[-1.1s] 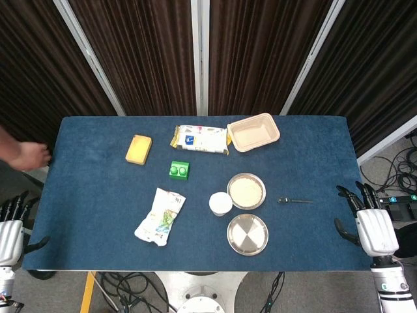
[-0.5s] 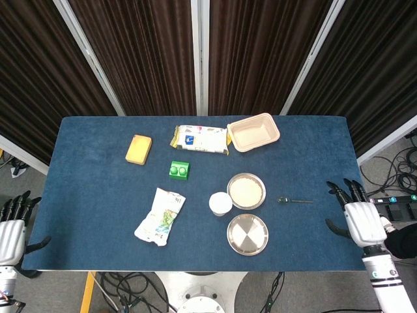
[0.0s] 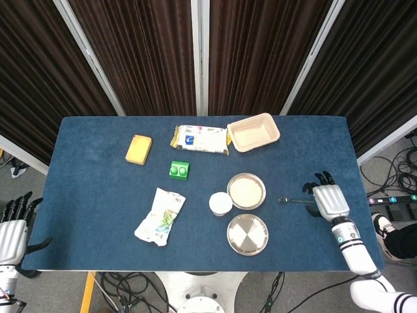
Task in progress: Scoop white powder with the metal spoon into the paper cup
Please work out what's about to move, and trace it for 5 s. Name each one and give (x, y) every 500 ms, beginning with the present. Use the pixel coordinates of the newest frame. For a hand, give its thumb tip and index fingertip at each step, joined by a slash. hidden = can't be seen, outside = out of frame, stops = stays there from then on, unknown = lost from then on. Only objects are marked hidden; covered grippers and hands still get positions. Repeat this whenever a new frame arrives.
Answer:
metal spoon: (295, 201) (295, 201) (295, 201) (295, 201) (296, 199) (276, 187) (262, 184) (252, 183) (253, 184) (259, 187) (261, 189)
left robot hand: (52, 238)/(43, 198) (51, 239)/(42, 201) (50, 239)/(41, 202) (50, 239)/(40, 202) (49, 240)/(39, 203) (47, 241)/(28, 208) stops
right robot hand: (307, 206)/(303, 190) (299, 204)/(296, 194) (297, 203)/(294, 195) (296, 203)/(293, 196) (296, 201)/(293, 195) (277, 189)/(273, 182) (263, 185)/(258, 179) (253, 184)/(248, 179) (254, 185)/(248, 179) (262, 189)/(255, 181) (264, 192)/(258, 183)

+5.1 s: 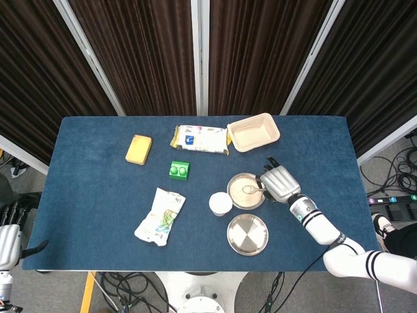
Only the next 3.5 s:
metal spoon: (261, 190) (245, 194) (233, 189) (229, 189) (231, 189) (237, 191) (248, 202) (256, 210)
left robot hand: (48, 241)/(26, 208) (47, 242)/(24, 205) (46, 244)/(23, 208) (47, 244)/(25, 209) (47, 244)/(29, 208) (47, 242)/(34, 205) (49, 239)/(38, 202) (50, 239)/(40, 202)
right robot hand: (265, 192)/(259, 184) (246, 195)/(240, 186) (235, 189)/(228, 183) (233, 190)/(227, 184) (235, 190)/(231, 184) (238, 193)/(234, 186) (247, 202)/(241, 194) (257, 211)/(251, 202)

